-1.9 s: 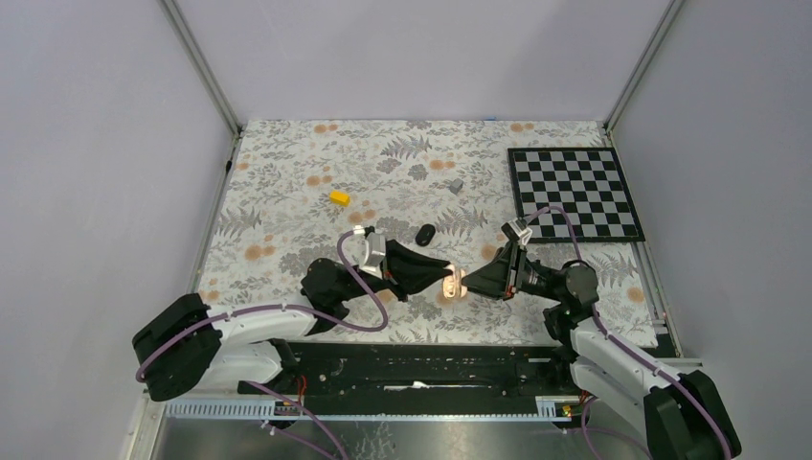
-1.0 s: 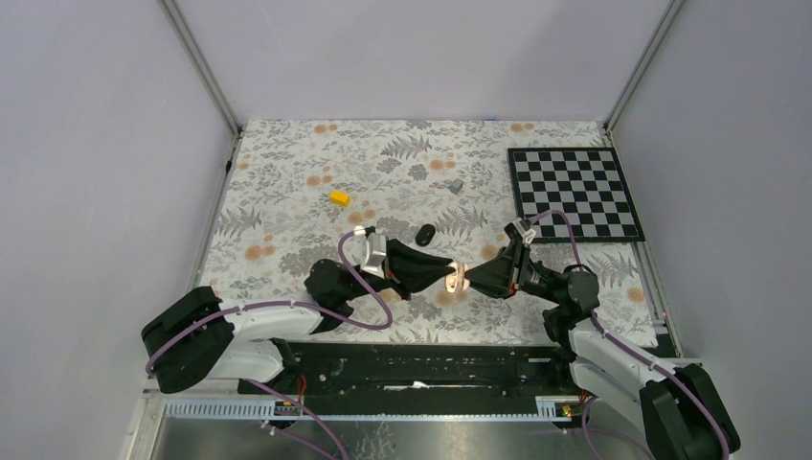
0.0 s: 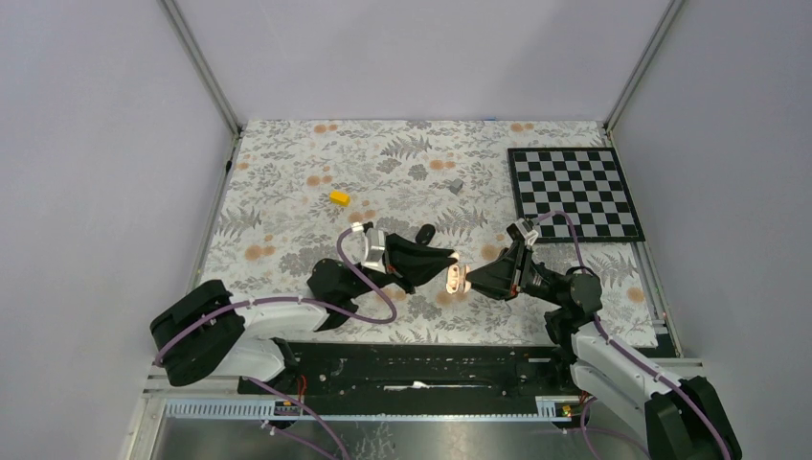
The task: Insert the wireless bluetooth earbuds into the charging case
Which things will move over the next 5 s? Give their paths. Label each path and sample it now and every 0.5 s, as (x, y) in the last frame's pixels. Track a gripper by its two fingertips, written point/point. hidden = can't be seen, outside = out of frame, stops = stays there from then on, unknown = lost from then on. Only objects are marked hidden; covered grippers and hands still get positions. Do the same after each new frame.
robot's left gripper: (456, 254)/(457, 257) (453, 254)/(454, 257) (458, 260)/(458, 263) (458, 261)/(458, 264) (458, 261)/(459, 264) (456, 262)/(457, 265) (455, 264)/(455, 267) (455, 259)/(458, 279) (448, 256)/(453, 283) (444, 247)/(451, 274) (448, 232)/(465, 253)

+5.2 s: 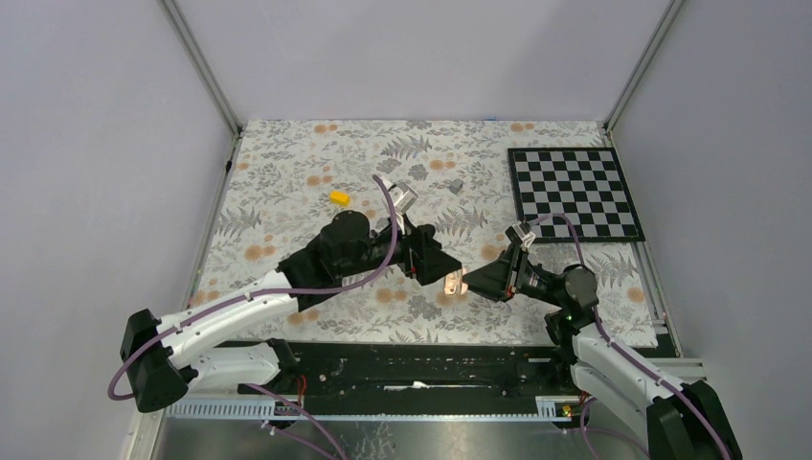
robot's left gripper: (444, 247)/(462, 263) (447, 258)/(462, 272) (449, 262)/(462, 275) (449, 266)/(461, 277) (449, 272)/(460, 283) (438, 266)/(454, 279) (444, 270)/(460, 282) (446, 271)/(461, 283) (448, 271)/(461, 284) (442, 263)/(457, 277) (447, 262)/(464, 274)

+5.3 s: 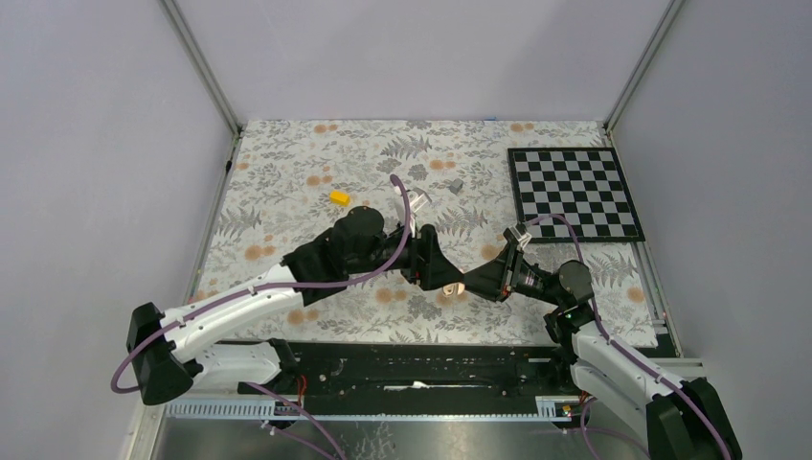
peach earbud charging case: (453, 282) (453, 282) (453, 281) (452, 285) (452, 288) (494, 272) (515, 275) (520, 270) (518, 268) (516, 268) (512, 279)
robot's left gripper: (448, 263)/(464, 276) (448, 267)/(464, 279) (449, 274)/(463, 286) (430, 258)/(450, 272) (391, 239)/(416, 248) (418, 277)/(443, 291) (451, 267)/(470, 283) (459, 270)/(472, 281) (465, 276)/(472, 281) (466, 278)/(469, 280) (464, 260)/(465, 260)
robot's right gripper: (458, 277)/(457, 280) (458, 279)/(457, 282) (458, 278)/(456, 281) (455, 275)/(455, 277) (454, 284)/(456, 286) (494, 260)/(499, 263) (513, 269)/(520, 273) (521, 262)/(527, 266) (517, 263)/(522, 267) (515, 262)/(520, 266) (512, 270)/(517, 274)

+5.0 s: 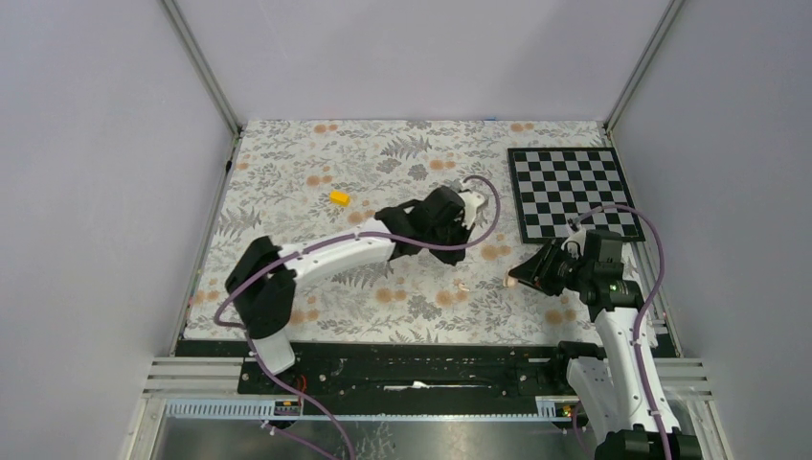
peach wireless earbud: (462, 286) (462, 286) (464, 288) hidden hidden hidden hidden hidden hidden (421, 287) hidden
robot's left gripper: (463, 256)/(464, 257) (448, 266)/(459, 269) (449, 281)/(466, 281) (454, 282)/(467, 281) (457, 283)/(463, 283) (455, 284)/(459, 284) (441, 276)/(445, 278) (424, 280)/(429, 285) (421, 272)/(438, 283) (416, 273)/(436, 274) (415, 279)/(428, 279)

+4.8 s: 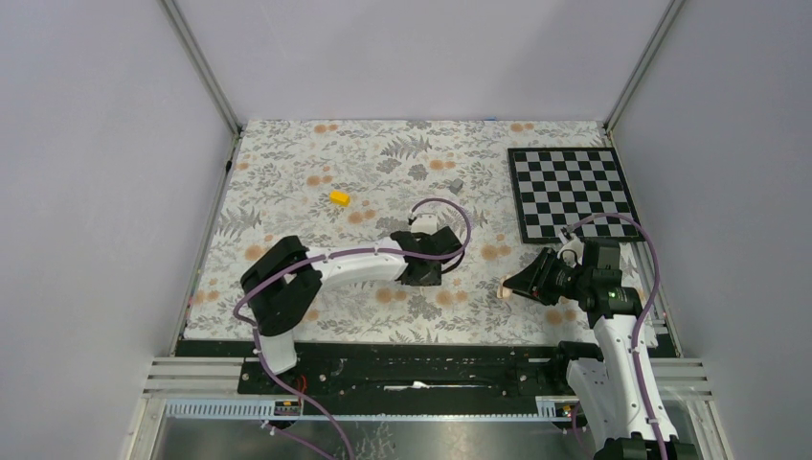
peach earbud charging case: (505, 290) (505, 290) (505, 290) (505, 290) (498, 290) (482, 280) (462, 260) (461, 251) (467, 249) stops
peach wireless earbud: hidden hidden hidden hidden hidden hidden (435, 221) (449, 236) (460, 247) (465, 252) (466, 253)
robot's left gripper: (415, 278)/(430, 278) (417, 282)/(425, 282) (418, 283)/(425, 283) (421, 283)/(424, 283) (418, 264)/(420, 264) (423, 212)/(426, 212) (435, 218)/(437, 220) (450, 236)/(452, 239) (461, 245)/(462, 248) (468, 252)/(469, 256) (468, 250)/(469, 254)
robot's right gripper: (505, 283)/(509, 287) (505, 283)/(509, 287) (504, 283)/(509, 287) (504, 284)/(509, 287) (500, 283)/(504, 287) (487, 275)/(489, 279) (463, 255)/(463, 260) (468, 243)/(466, 249) (472, 243)/(469, 249) stops

